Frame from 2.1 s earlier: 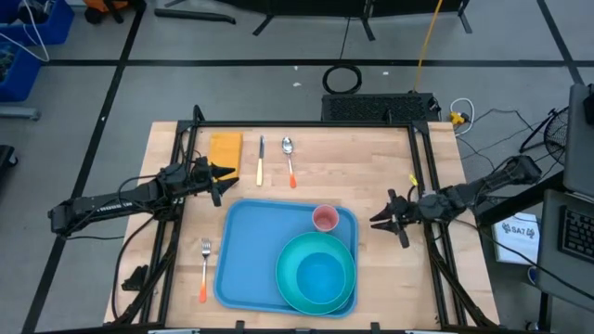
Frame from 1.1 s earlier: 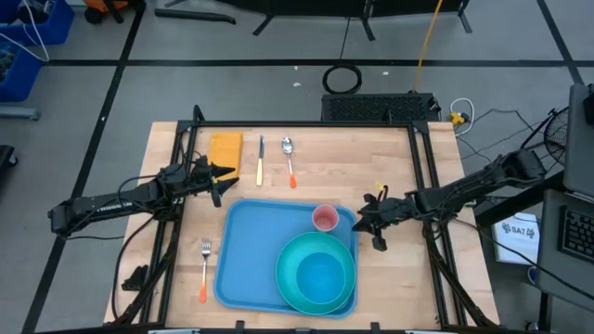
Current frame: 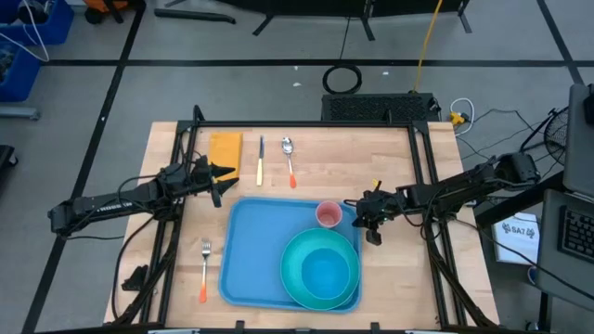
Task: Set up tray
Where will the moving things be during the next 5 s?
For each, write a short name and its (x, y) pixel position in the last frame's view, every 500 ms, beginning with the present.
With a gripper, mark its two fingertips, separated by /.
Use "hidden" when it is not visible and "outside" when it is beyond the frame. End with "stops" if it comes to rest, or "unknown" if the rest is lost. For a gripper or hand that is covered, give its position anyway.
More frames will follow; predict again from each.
pink cup: (329, 214) (339, 212) stops
robot's left gripper: (236, 169)/(239, 179) (236, 169)/(239, 179) (236, 167)/(239, 175) (222, 163)/(228, 166) (212, 166)/(220, 170) (213, 165)/(221, 168) (202, 178)/(212, 177) (201, 183)/(211, 181) (206, 183)/(216, 181) (218, 175)/(227, 173) (225, 172)/(234, 170)
robot's right gripper: (357, 223)/(357, 223) (367, 221)/(367, 221) (360, 227)/(360, 227) (358, 220)/(357, 218) (374, 205)/(374, 204) stops

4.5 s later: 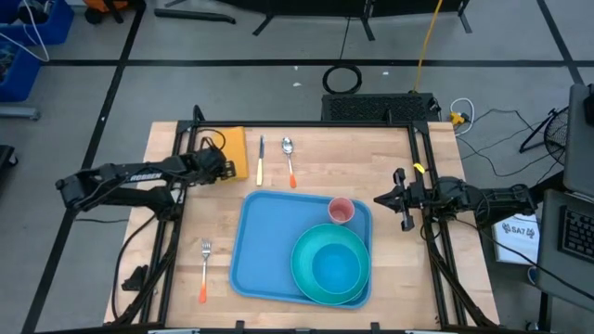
yellow folded napkin: (230, 154) (234, 151) (238, 151) (245, 162) (253, 177) (259, 199) (267, 225) (271, 233) (274, 236) (276, 239) (277, 241)
robot's left gripper: (218, 175)/(227, 173) (225, 172)/(234, 170) (234, 174)/(234, 174) (243, 175)/(243, 175) (250, 186)/(250, 186) (253, 210)/(254, 210) (259, 242)/(259, 242) (252, 256)/(252, 256) (257, 249)/(258, 249) (263, 260)/(265, 261) (260, 266)/(263, 267)

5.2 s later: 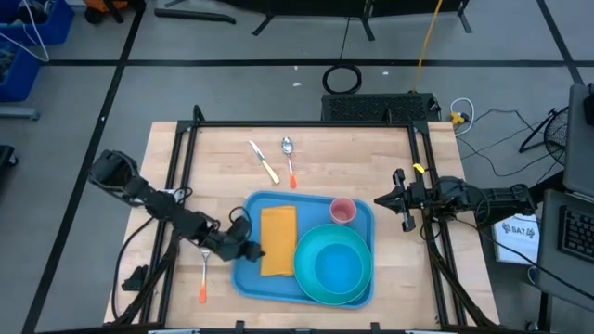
robot's left gripper: (263, 253)/(266, 255) (277, 226)/(277, 226) (280, 239)/(280, 239) (270, 245)/(270, 245) (267, 243)/(267, 243) (268, 242)/(268, 242) (235, 255)/(235, 255) (224, 268)/(224, 268) (210, 260)/(210, 260) (211, 258)/(211, 258) (211, 265)/(211, 264)

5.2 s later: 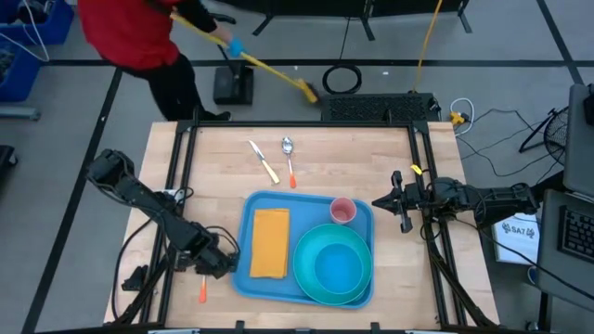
orange-handled fork: (204, 271) (204, 271) (204, 271) (204, 271) (204, 271) (209, 267) (229, 251) (247, 235) (256, 236) (260, 240) (263, 241)
robot's left gripper: (212, 274)/(213, 274) (210, 272)/(212, 272) (199, 275)/(203, 276) (196, 267)/(204, 267) (199, 267)/(207, 266) (205, 264)/(205, 264) (224, 256)/(225, 256) (253, 229)/(253, 229) (261, 234)/(262, 234) (263, 238)/(264, 238) (261, 239)/(267, 240)

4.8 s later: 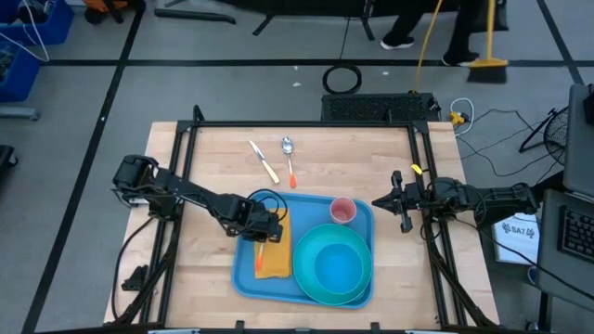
orange-handled spoon: (290, 161) (290, 161) (290, 161) (290, 161) (290, 161) (290, 161) (290, 161) (290, 161) (287, 162) (286, 163) (287, 187)
cream-handled knife: (265, 162) (265, 162) (265, 162) (265, 162) (265, 162) (265, 162) (265, 162) (264, 162) (255, 161) (250, 160) (249, 160)
robot's left gripper: (263, 239)/(265, 239) (263, 240)/(270, 241) (276, 181)/(282, 180) (285, 159)/(288, 159) (284, 157)/(290, 157) (291, 160)/(297, 161) (288, 161)/(295, 161) (284, 160)/(291, 161) (284, 166)/(290, 167) (287, 164)/(288, 164) (294, 181)/(295, 181)

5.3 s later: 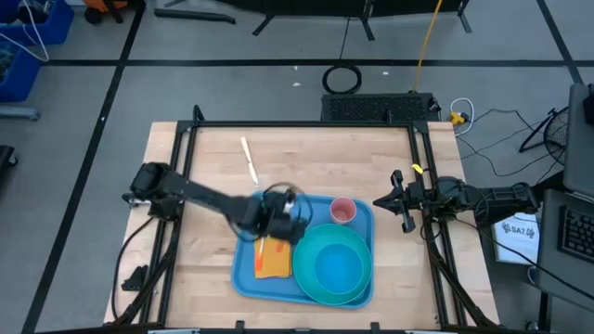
orange-handled spoon: (285, 224) (281, 242) (276, 244) stops
robot's left gripper: (287, 215)/(287, 215) (279, 238)/(280, 238) (277, 242)/(277, 242) (277, 242)/(277, 242) (275, 242)/(280, 242) (265, 195)/(270, 195) (252, 147)/(256, 148) (254, 150)/(258, 152) (256, 151)/(260, 153) (254, 157)/(257, 159) (248, 166)/(251, 169)

